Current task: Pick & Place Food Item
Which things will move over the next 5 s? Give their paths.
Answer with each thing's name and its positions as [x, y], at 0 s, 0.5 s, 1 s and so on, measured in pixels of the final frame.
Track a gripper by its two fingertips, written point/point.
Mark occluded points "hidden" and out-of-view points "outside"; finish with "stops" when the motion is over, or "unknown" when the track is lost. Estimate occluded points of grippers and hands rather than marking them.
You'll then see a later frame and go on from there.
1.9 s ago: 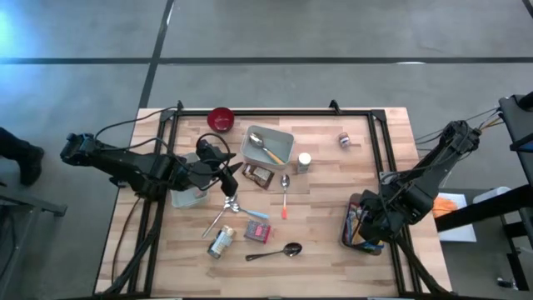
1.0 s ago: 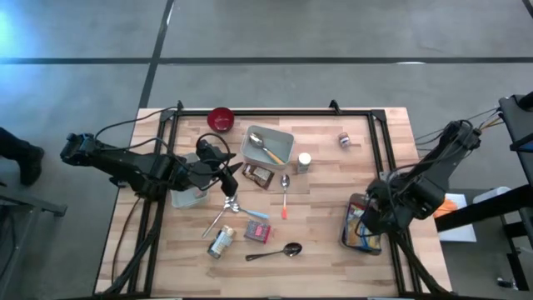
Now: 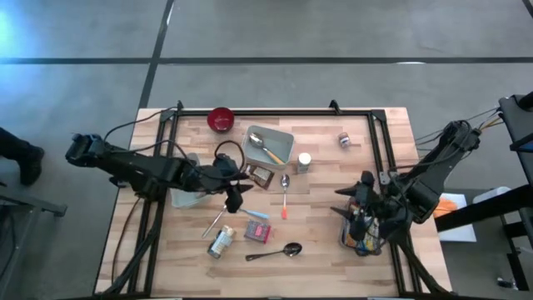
robot's left gripper: [249, 177]/[253, 186] [236, 169]/[241, 176] [236, 186]/[240, 194] [220, 199]/[227, 205] [218, 205]/[224, 212] [218, 205]/[223, 213] [220, 207]/[225, 215] [220, 210]/[223, 216] [223, 213]/[223, 213] [225, 208]/[225, 208] [229, 203]/[229, 203]

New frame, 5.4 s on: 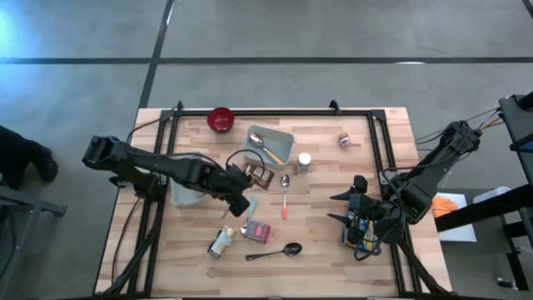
silver metal spoon: [235, 198] [247, 192] [252, 186] [258, 177] [261, 166] [265, 153] [273, 143] [274, 141] [272, 142] [269, 143] [267, 145]
robot's left gripper: [239, 194]/[239, 194] [254, 191]/[254, 191] [260, 184]/[260, 184] [263, 173]/[263, 173] [259, 160]/[259, 160] [261, 146]/[261, 146] [271, 136]/[271, 136] [274, 136]/[274, 136] [267, 136]/[267, 136] [266, 138]/[266, 138] [266, 144]/[266, 144]

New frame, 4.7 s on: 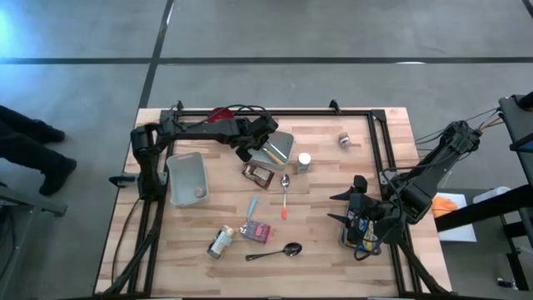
robot's left gripper: [265, 140]/[265, 140] [266, 146]/[266, 146] [263, 150]/[263, 150] [262, 151]/[263, 150] [262, 151]/[264, 150] [268, 150]/[271, 149] [258, 170]/[260, 171] [252, 198]/[254, 200] [238, 211]/[250, 222] [215, 234]/[228, 247] [213, 233]/[227, 245]

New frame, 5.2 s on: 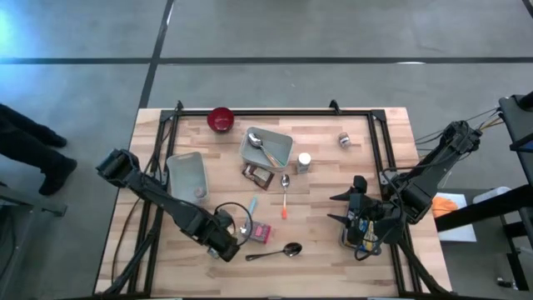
labeled seasoning bottle: [221, 242] [220, 241] [219, 240] [218, 240] [219, 241] [221, 242] [221, 236] [237, 219] [252, 204] [260, 200] [262, 199]
robot's left gripper: [214, 236]/[227, 248] [213, 235]/[226, 247] [215, 229]/[228, 241] [220, 223]/[233, 234] [223, 226]/[235, 238] [224, 227]/[234, 236] [225, 221]/[235, 230] [237, 202]/[247, 212] [257, 191]/[264, 204] [264, 186]/[269, 201] [267, 187]/[271, 203]
robot's right gripper: [327, 214]/[330, 199] [327, 214]/[330, 199] [327, 214]/[330, 199] [327, 214]/[330, 199] [327, 214]/[330, 199] [327, 214]/[330, 199] [327, 214]/[330, 199] [327, 214]/[330, 199] [326, 213]/[328, 198] [320, 216]/[323, 200] [300, 227]/[305, 200]

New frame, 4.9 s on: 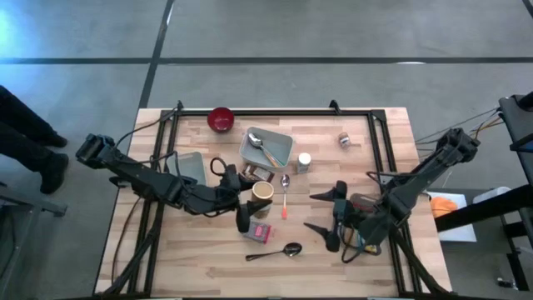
labeled seasoning bottle: [261, 199] [265, 200] [267, 201] [267, 204] [270, 207] [269, 208] stops
robot's left gripper: [265, 184]/[270, 200] [269, 186]/[273, 204] [272, 189]/[274, 207] [273, 192]/[274, 210] [277, 195]/[276, 214] [277, 195]/[277, 214] [272, 194]/[274, 216] [264, 196]/[268, 219] [267, 197]/[270, 221] [268, 197]/[271, 217] [269, 200]/[272, 216]
robot's right gripper: [304, 223]/[310, 197] [290, 218]/[299, 192] [274, 221]/[279, 194] [264, 220]/[266, 193] [258, 223]/[258, 195] [258, 219]/[258, 201] [264, 222]/[264, 204] [264, 218]/[265, 201] [264, 221]/[264, 204] stops

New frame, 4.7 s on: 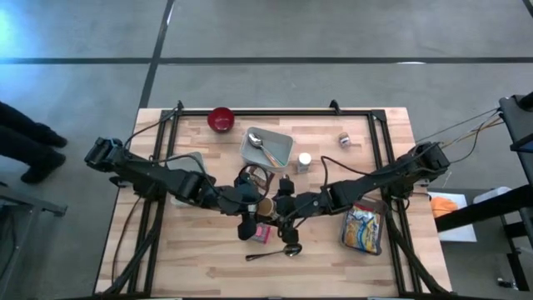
labeled seasoning bottle: [266, 209] [266, 208] [262, 200] [233, 176] hidden hidden hidden hidden hidden hidden hidden
robot's left gripper: [269, 200]/[272, 216] [269, 202]/[272, 217] [261, 193]/[267, 207] [233, 169]/[243, 182] [192, 149]/[206, 154] [187, 157]/[201, 160] [191, 160]/[204, 162] [193, 159]/[206, 161] [192, 160]/[205, 162] [189, 165]/[208, 167] [189, 159]/[209, 162]
robot's right gripper: [263, 222]/[263, 206] [263, 227]/[262, 205] [263, 222]/[265, 198] [266, 222]/[268, 199] [280, 241]/[279, 217] [284, 245]/[282, 220] stops

